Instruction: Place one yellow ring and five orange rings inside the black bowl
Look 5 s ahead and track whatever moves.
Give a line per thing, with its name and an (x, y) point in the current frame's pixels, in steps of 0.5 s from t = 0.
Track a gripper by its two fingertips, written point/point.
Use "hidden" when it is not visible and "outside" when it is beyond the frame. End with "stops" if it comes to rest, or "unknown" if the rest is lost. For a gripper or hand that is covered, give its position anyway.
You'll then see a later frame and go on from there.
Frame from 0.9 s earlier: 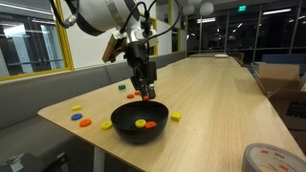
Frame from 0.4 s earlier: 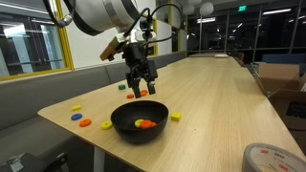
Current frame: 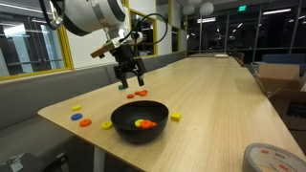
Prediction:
red-orange ring: (131, 97) (131, 97) (131, 97) (131, 97) (131, 97) (131, 97) (131, 97) (139, 95) (149, 95) (150, 98) (150, 95)
gripper: (141, 86)/(127, 88) (132, 87)/(118, 87) (132, 92)/(118, 91) (132, 94)/(118, 93) (134, 96)/(121, 94) (136, 96)/(123, 94) (134, 97)/(127, 96) (139, 97)/(133, 97) (156, 95)/(150, 95) (155, 101)/(149, 101) (156, 95)/(151, 96)

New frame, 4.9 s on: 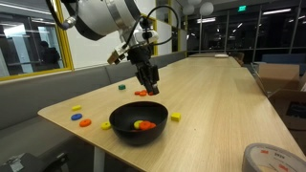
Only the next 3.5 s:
red-orange ring: (152, 93) (147, 102) (150, 120) (147, 121) stops
gripper: (156, 94)/(151, 94) (151, 101)/(146, 103) (148, 98)/(139, 99) (150, 75)/(136, 78) (132, 54)/(115, 55) (104, 33)/(88, 39) (89, 27)/(80, 41) (89, 27)/(80, 41)

